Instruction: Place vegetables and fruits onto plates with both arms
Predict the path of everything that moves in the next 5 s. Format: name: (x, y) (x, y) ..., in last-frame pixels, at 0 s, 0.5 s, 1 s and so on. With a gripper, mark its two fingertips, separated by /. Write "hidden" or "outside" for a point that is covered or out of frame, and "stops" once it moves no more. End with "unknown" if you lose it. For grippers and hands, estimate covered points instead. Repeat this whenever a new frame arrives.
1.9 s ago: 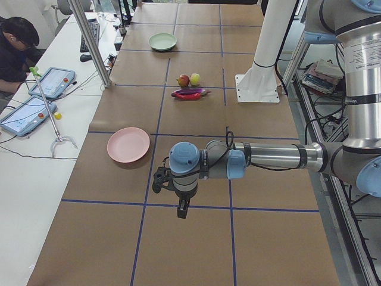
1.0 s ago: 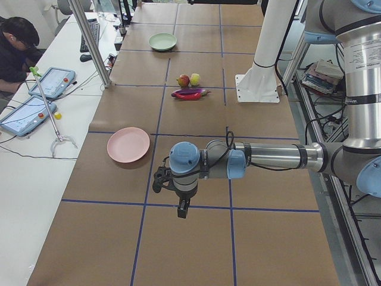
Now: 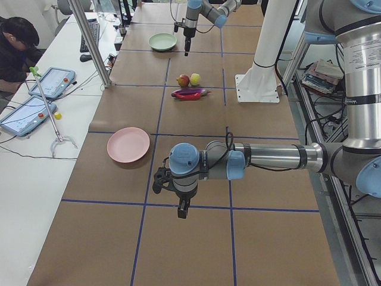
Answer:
yellow-green peach: (195, 79) (195, 79) (195, 79) (194, 78) (189, 65) (183, 52) (176, 45) (169, 38) (166, 36) (167, 39) (168, 41)
robot's right gripper: (187, 57)/(187, 51) (190, 76)/(191, 68) (192, 82)/(192, 73) (194, 85)/(194, 76) (195, 83)/(196, 75) (188, 61)/(188, 54) (172, 41)/(170, 35) (167, 39)/(165, 34) (169, 40)/(166, 34) (166, 41)/(164, 35) (169, 59)/(169, 53)

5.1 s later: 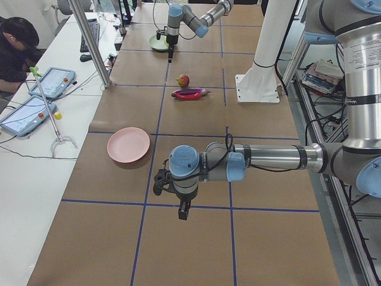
red pomegranate: (183, 80) (183, 80) (183, 80) (182, 79) (169, 62) (157, 37) (159, 36) stops
robot's left gripper: (185, 214)/(190, 192) (185, 214)/(190, 193) (186, 215)/(190, 193) (186, 215)/(190, 193) (186, 215)/(190, 193) (186, 215)/(190, 193) (185, 214)/(190, 193) (185, 214)/(190, 192) (181, 209)/(187, 187) (163, 194)/(173, 175) (158, 159)/(163, 141)
robot's right gripper: (170, 63)/(171, 57) (182, 80)/(183, 72) (185, 85)/(186, 76) (183, 84)/(184, 77) (168, 64)/(168, 59) (160, 39)/(159, 34) (160, 35)/(158, 31) (163, 36)/(161, 32) (161, 23)/(159, 18) (173, 7)/(172, 2) (189, 3)/outside

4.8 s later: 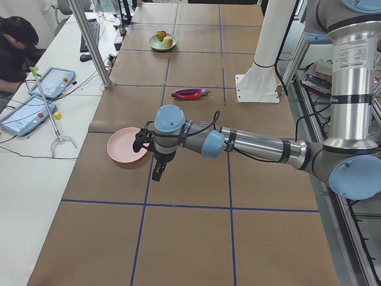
purple eggplant: (190, 92) (190, 92) (190, 92) (190, 92) (190, 92) (190, 92) (190, 92) (190, 92) (190, 92) (182, 91) (170, 91)
robot's left gripper: (158, 178)/(166, 159) (162, 137)/(166, 122) (183, 109)/(183, 97) (197, 96)/(195, 86) (200, 95)/(198, 88) (202, 95)/(200, 87) (203, 93)/(201, 86) (203, 93)/(201, 86) (203, 94)/(201, 87) (201, 92)/(200, 88) (194, 83)/(193, 80)
robot's right gripper: (183, 3)/outside (192, 3)/outside stops

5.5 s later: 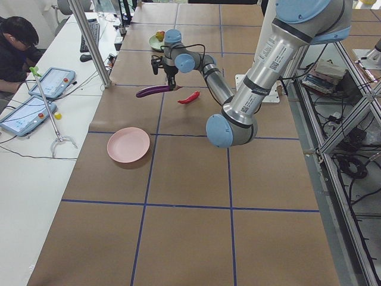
purple eggplant: (157, 90) (141, 113) (124, 136) stops
red chili pepper: (190, 98) (190, 98) (190, 98) (190, 98) (190, 98) (190, 98) (189, 99) (182, 99) (163, 104) (152, 121) (140, 138)
robot's left gripper: (170, 92)/(169, 88) (145, 121)/(145, 118) (137, 138)/(138, 133) (142, 125)/(143, 112) (170, 104)/(166, 94) (196, 101)/(189, 93) (200, 101)/(194, 94) (194, 97)/(192, 94) (169, 107)/(169, 104) (143, 135)/(144, 131) (138, 142)/(140, 134)

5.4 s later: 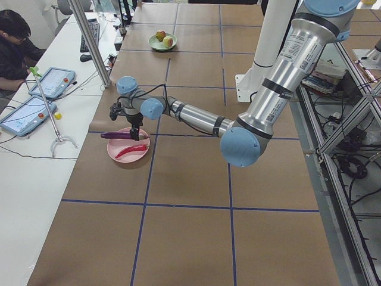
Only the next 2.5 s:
robot's left gripper: (138, 141)/(142, 127) (144, 157)/(152, 141) (169, 190)/(177, 170) (184, 201)/(189, 180) stops

